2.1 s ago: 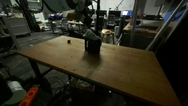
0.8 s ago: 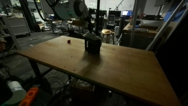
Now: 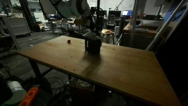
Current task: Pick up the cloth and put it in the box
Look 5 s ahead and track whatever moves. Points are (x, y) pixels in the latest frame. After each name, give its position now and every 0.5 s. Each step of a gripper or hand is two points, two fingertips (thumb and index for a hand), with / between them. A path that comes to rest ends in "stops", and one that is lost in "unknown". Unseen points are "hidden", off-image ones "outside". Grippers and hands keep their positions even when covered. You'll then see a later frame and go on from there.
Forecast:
grey cloth: (93, 37) (93, 37) (93, 38) (93, 39) (90, 39) (86, 39) (84, 39) stops
black perforated box: (93, 46) (93, 46) (93, 46) (92, 46) (89, 45) (85, 45) (83, 45) stops
human hand: outside outside outside (2, 42)/(3, 44) (6, 42)/(8, 43) (8, 44)/(10, 45) (4, 46)/(5, 47) outside outside outside (4, 29)/(7, 30)
gripper: (93, 32)/(93, 32) (93, 34)/(93, 34) (92, 36)/(92, 36) (90, 39)/(90, 39) (87, 40)/(86, 40) (82, 40)/(82, 40) (80, 41)/(80, 41) (82, 40)/(82, 40) (84, 35)/(84, 35) (82, 31)/(80, 31) (81, 27)/(74, 28)

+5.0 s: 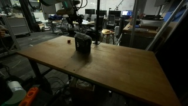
human hand: (4, 29)/(7, 30) (8, 31)/(11, 33) (9, 31)/(12, 33) (12, 34)/(15, 36) (14, 35)/(18, 37) (16, 37)/(20, 39) (17, 36)/(20, 38) (15, 36)/(19, 37) (12, 35)/(16, 36) (6, 36)/(9, 37) (1, 40)/(4, 42)
gripper: (81, 27)/(74, 28) (77, 29)/(70, 30) (78, 28)/(70, 30) (80, 31)/(72, 33) (81, 32)/(74, 34) (83, 34)/(76, 36) (84, 35)/(77, 36) (83, 35)/(81, 36) (84, 34)/(83, 35) (86, 32)/(85, 32) (87, 34)/(87, 34)

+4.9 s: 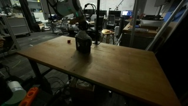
grey cloth: (83, 37) (83, 37) (82, 37) (82, 38) (82, 39) (81, 40) (78, 40) (77, 40) stops
black perforated box: (83, 45) (82, 46) (81, 46) (81, 47) (80, 47) (80, 47) (77, 47) (76, 46) stops
human hand: (1, 40)/(4, 42) outside outside outside outside (2, 43)/(4, 45) (6, 43)/(8, 44) (6, 40)/(9, 42) (4, 37)/(6, 39) (3, 36)/(5, 38) (1, 36)/(3, 37)
gripper: (87, 33)/(86, 33) (86, 35)/(86, 35) (84, 34)/(83, 34) (82, 37)/(82, 37) (81, 40)/(81, 40) (80, 44)/(79, 44) (76, 43)/(76, 43) (76, 42)/(75, 42) (79, 40)/(74, 40) (81, 36)/(74, 36) (83, 33)/(75, 34)

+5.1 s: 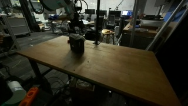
gripper: (83, 33)/(76, 33) (89, 33)/(82, 33) (91, 36)/(84, 36) (91, 37)/(84, 36) (90, 38)/(83, 37) (88, 39)/(82, 38) (85, 38)/(83, 38) (84, 38)/(84, 38) (84, 36)/(83, 36) (81, 34)/(81, 34) (78, 38)/(78, 38)

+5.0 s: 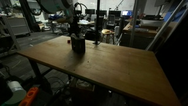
grey cloth: (78, 38) (77, 39) (75, 40) (72, 41) (72, 41) (73, 40) (73, 40) (73, 40) (73, 40) (73, 40) (74, 41)
black perforated box: (78, 45) (78, 46) (76, 46) (75, 47) stops
human hand: outside outside outside outside outside outside (1, 30)/(3, 32) (3, 30)/(5, 32) (5, 34)/(8, 36) (6, 38)/(9, 40) (5, 42)/(7, 43)
gripper: (78, 38)/(78, 38) (77, 40)/(77, 40) (75, 44)/(75, 44) (74, 45)/(72, 45) (77, 39)/(72, 39) (79, 31)/(71, 32) (76, 32)/(73, 32) (73, 32)/(73, 32) (73, 34)/(73, 34) (73, 37)/(72, 37) (73, 41)/(73, 41)

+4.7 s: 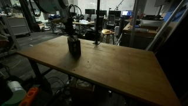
human hand: (6, 40)/(9, 42) (4, 43)/(6, 44) (2, 43)/(4, 44) outside outside outside outside outside outside outside outside
gripper: (73, 39)/(73, 39) (73, 42)/(73, 42) (73, 43)/(73, 43) (75, 38)/(72, 38) (75, 34)/(72, 33) (73, 35)/(73, 35) (75, 36)/(75, 36) (76, 37)/(76, 37) stops

